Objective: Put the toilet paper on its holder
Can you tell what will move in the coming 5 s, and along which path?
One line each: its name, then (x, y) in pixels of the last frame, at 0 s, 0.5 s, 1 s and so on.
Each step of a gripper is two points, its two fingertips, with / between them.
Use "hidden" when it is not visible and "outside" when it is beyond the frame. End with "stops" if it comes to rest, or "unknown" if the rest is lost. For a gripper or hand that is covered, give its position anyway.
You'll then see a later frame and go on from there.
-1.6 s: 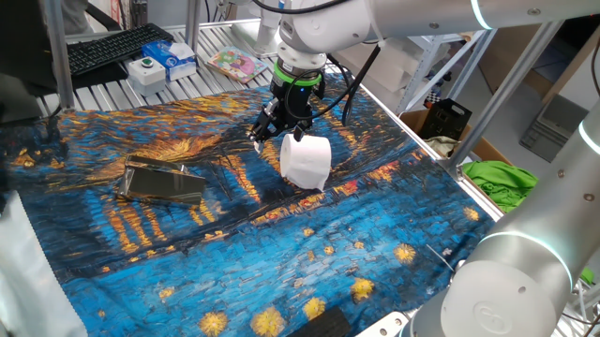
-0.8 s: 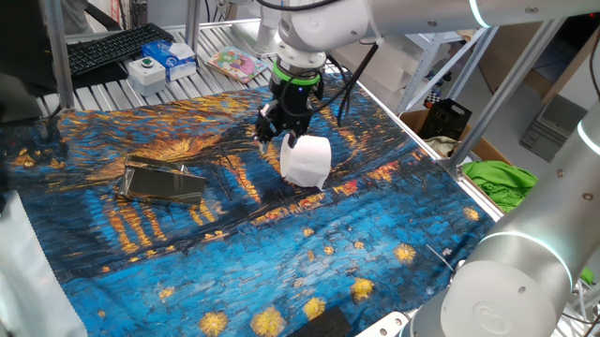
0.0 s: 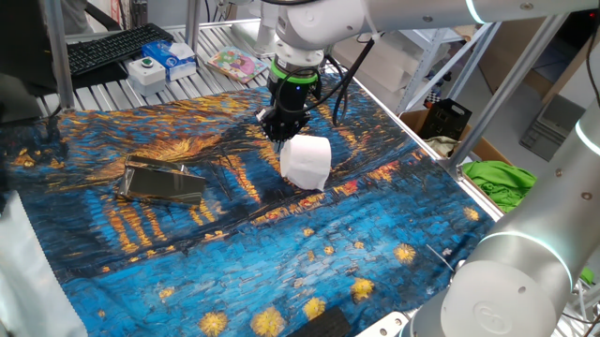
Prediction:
gripper: (273, 150)/(277, 150) (275, 150)/(275, 150) (277, 148)/(277, 148) (285, 143)/(285, 143) (294, 139)/(294, 139) (300, 137)/(300, 137) (301, 135)/(301, 135) (302, 132)/(302, 132) (302, 128)/(302, 128) (302, 124)/(302, 124) (303, 121)/(303, 121)

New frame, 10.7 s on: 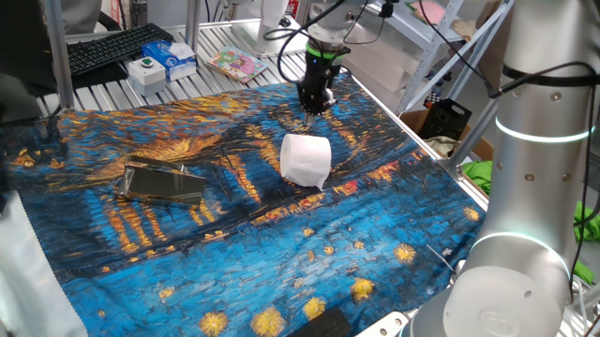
gripper: (309, 122)/(309, 122) (307, 121)/(309, 124) (300, 120)/(308, 129) (294, 115)/(311, 134) (292, 114)/(311, 134) (291, 116)/(312, 134) (294, 120)/(307, 131) (300, 126)/(301, 127) stops

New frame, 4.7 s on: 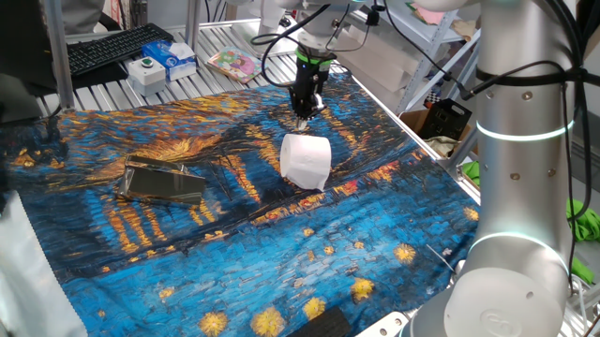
gripper: (300, 126)/(300, 126) (300, 126)/(300, 126) (301, 123)/(301, 123) (298, 117)/(308, 125) (298, 116)/(318, 134) (302, 122)/(326, 144) (302, 127)/(325, 150) (302, 131)/(324, 156) (302, 132)/(321, 158) (306, 133)/(319, 160) (306, 134)/(316, 161)

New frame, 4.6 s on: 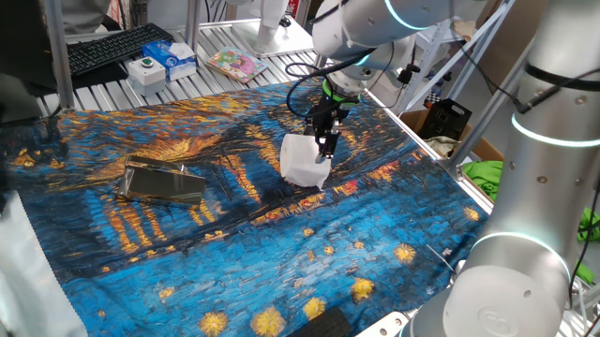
white toilet paper roll: (306, 162) (305, 161) (304, 159) (304, 158) (300, 155) (295, 150) (289, 149) (269, 152) (257, 158) (245, 165) (239, 170)
gripper: (307, 134)/(317, 160) (306, 136)/(316, 161) (305, 136)/(316, 158) (305, 135)/(317, 157) (305, 130)/(318, 150) (294, 127)/(307, 148) (280, 126)/(292, 147) (263, 131)/(274, 153) (251, 139)/(259, 161) (243, 147)/(249, 171) (243, 147)/(248, 171)

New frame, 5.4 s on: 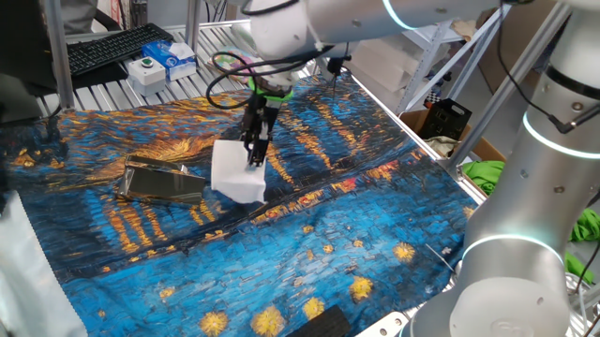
white toilet paper roll: (238, 170) (239, 171) (239, 171) (234, 172) (229, 173) (223, 175) (215, 178) (207, 178) (202, 179) (187, 180) (175, 180)
gripper: (242, 147)/(248, 171) (239, 147)/(249, 171) (238, 147)/(253, 171) (238, 146)/(252, 171) (231, 147)/(243, 172) (226, 150)/(235, 175) (223, 154)/(226, 179) (218, 154)/(218, 180) (212, 153)/(211, 178) (201, 154)/(199, 179) (190, 154)/(186, 179)

